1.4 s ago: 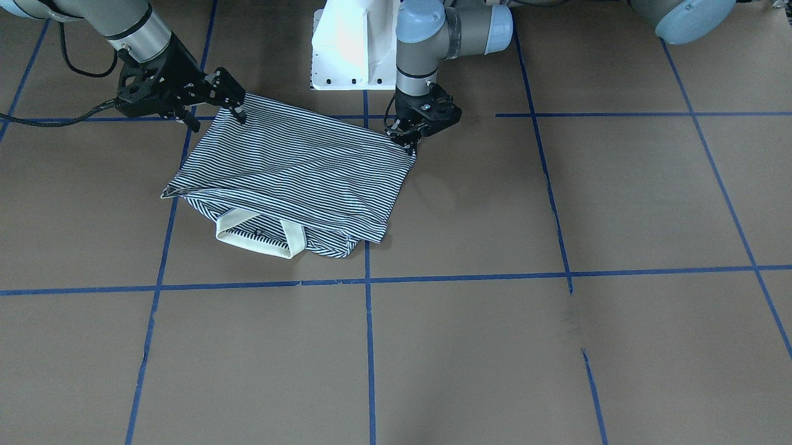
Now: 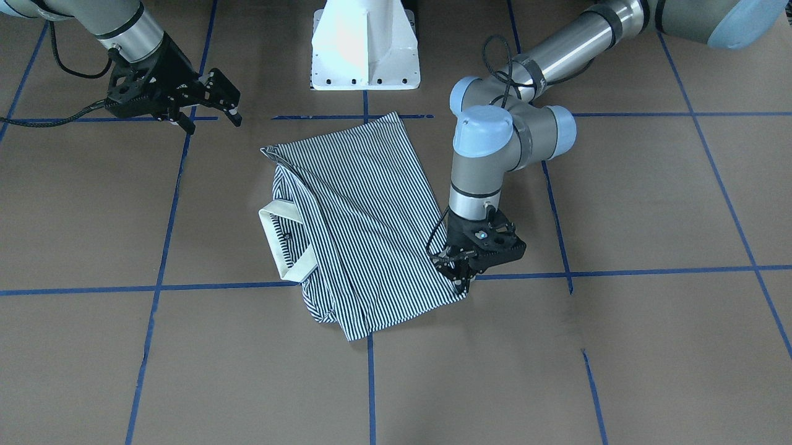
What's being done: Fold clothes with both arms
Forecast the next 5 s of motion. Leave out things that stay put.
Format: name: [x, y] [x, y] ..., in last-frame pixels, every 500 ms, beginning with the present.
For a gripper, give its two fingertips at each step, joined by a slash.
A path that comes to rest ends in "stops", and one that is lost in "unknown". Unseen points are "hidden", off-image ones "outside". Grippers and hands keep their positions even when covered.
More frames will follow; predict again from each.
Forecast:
striped shirt with white collar: [361, 225] [366, 234] [372, 243] [376, 251] stops
robot's left gripper: [460, 290]/[459, 290] [447, 340]/[446, 341] [459, 348]/[435, 350] [474, 319]/[427, 319] [502, 261]/[453, 256] [528, 221]/[480, 212] [535, 203]/[488, 195] [534, 204]/[487, 196] [531, 205]/[484, 197] [525, 203]/[477, 196] [523, 203]/[475, 196]
robot's right gripper: [239, 125]/[196, 133] [239, 125]/[196, 134] [238, 131]/[195, 139] [258, 157]/[211, 164] [292, 164]/[243, 169] [320, 154]/[276, 160] [324, 160]/[284, 167] [319, 166]/[279, 172] [315, 168]/[275, 173] [286, 174]/[244, 179] [268, 178]/[225, 186]

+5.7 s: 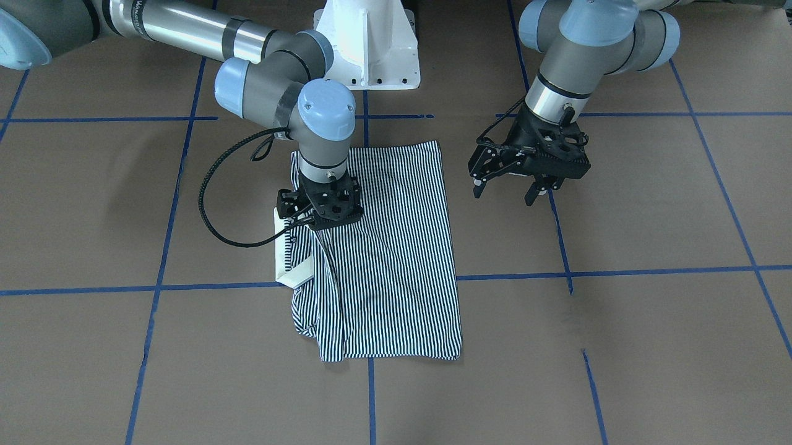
robot's left gripper: [525, 204]/[477, 196] [525, 204]/[477, 196] [525, 205]/[477, 197] [524, 204]/[476, 197] [523, 206]/[475, 198] [525, 208]/[478, 200] [535, 211]/[487, 203] stops
robot's right gripper: [340, 216]/[297, 225] [337, 221]/[295, 229] [327, 225]/[285, 232] [304, 235]/[260, 243] [254, 252]/[206, 263] [300, 269]/[250, 281] [345, 295]/[298, 306] [343, 299]/[298, 309] [341, 296]/[297, 307] [331, 295]/[288, 307] [318, 303]/[273, 316]

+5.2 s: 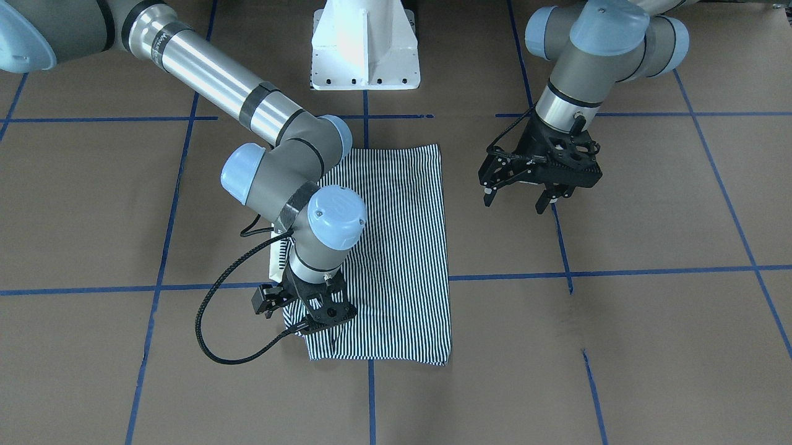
robot's left gripper: [536, 212]/[488, 204] [532, 211]/[484, 203] [531, 210]/[483, 202] [527, 202]/[479, 194] [531, 197]/[482, 188] [530, 197]/[480, 187] [527, 196]/[478, 187] [512, 188]/[468, 186] [475, 164]/[437, 175] [453, 141]/[421, 157] [447, 143]/[416, 160]
robot's right gripper: [315, 304]/[270, 317] [277, 325]/[228, 340] [239, 347]/[182, 366] [294, 323]/[242, 338] [328, 322]/[281, 337] [305, 343]/[255, 359] [265, 361]/[212, 381] [290, 314]/[236, 330] [295, 232]/[242, 238] [295, 205]/[245, 207] [295, 205]/[245, 206]

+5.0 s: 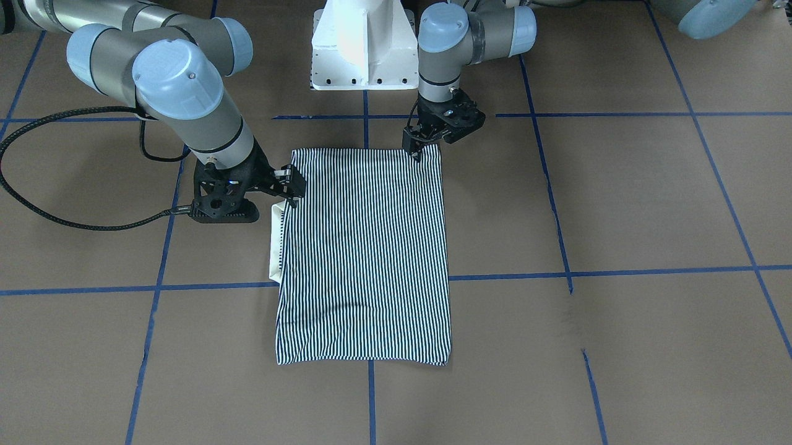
robot's left gripper: [447, 144]/[417, 160] [445, 148]/[419, 162] [432, 156]/[430, 157] [431, 153]/[431, 153] [425, 135]/[424, 135] stops
robot's right gripper: [295, 205]/[245, 206] [295, 206]/[245, 207] [294, 206]/[245, 207] [296, 205]/[246, 206] [314, 184]/[267, 180] [337, 162]/[299, 147] [341, 163]/[310, 141] [330, 168]/[301, 146] stops

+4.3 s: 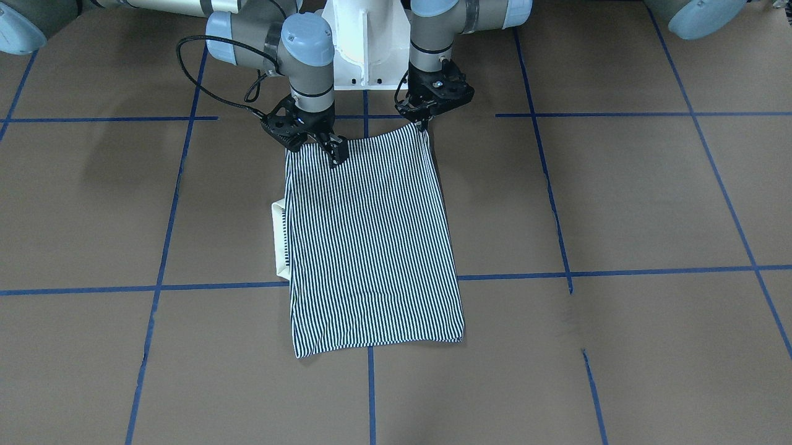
striped shirt with white collar: [369, 244] [368, 241] [367, 239] [367, 236] [370, 225] [372, 214] [376, 200] [378, 196] [380, 211] [383, 227] [382, 238]
robot's left gripper: [421, 130]/[420, 131] [421, 130]/[420, 131] [421, 130]/[420, 130] [422, 130]/[421, 130] [421, 129]/[420, 129] [415, 111]/[414, 112] [411, 79]/[410, 79] [419, 95]/[418, 95] [427, 130]/[426, 130] [440, 168]/[439, 168] [480, 247]/[464, 256]
robot's right gripper: [334, 168]/[305, 146] [333, 170]/[304, 148] [332, 170]/[306, 150] [322, 163]/[318, 160] [323, 161]/[321, 159] [328, 147]/[326, 146] [335, 120]/[332, 119] [342, 128]/[339, 127] [332, 159]/[330, 158] [349, 200]/[346, 199] [354, 294]/[345, 290]

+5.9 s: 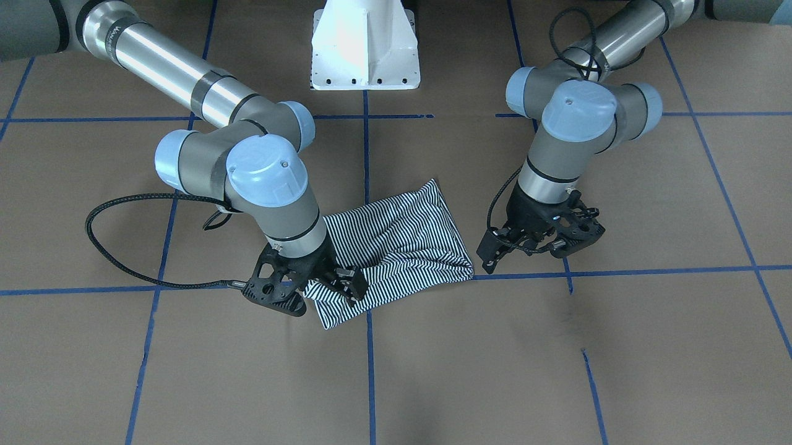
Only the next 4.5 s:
robot's left gripper: [525, 255]/[487, 271] [572, 257]/[533, 271] [577, 257]/[538, 271] [577, 253]/[538, 267] [571, 240]/[532, 255] [509, 245]/[472, 261] [482, 258]/[449, 274] [469, 262]/[453, 269] [466, 263]/[457, 267] [474, 274]/[473, 274]
robot's right gripper: [353, 306]/[308, 292] [364, 258]/[317, 253] [372, 262]/[325, 262] [353, 303]/[307, 307] [305, 360]/[253, 370] [308, 361]/[252, 373] [317, 351]/[258, 361] stops

